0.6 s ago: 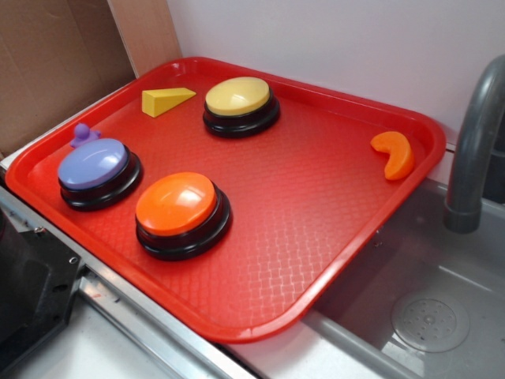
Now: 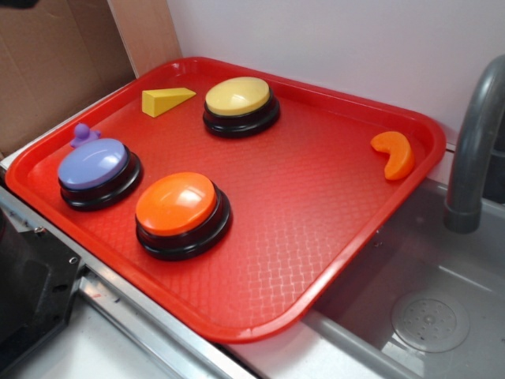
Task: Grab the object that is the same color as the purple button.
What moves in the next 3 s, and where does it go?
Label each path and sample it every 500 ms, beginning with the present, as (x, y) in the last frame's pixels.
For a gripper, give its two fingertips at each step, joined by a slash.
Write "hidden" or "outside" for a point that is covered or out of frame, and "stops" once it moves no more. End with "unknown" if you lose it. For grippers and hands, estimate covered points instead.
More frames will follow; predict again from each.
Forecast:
small purple rubber duck: (84, 137) (84, 137) (84, 137) (84, 137) (84, 137) (84, 137) (90, 114)
robot's right gripper: outside (19, 29)/(75, 11) (37, 81)/(93, 59) (52, 121)/(103, 100) (61, 145)/(109, 124) (68, 146)/(106, 128) (74, 133)/(111, 117)

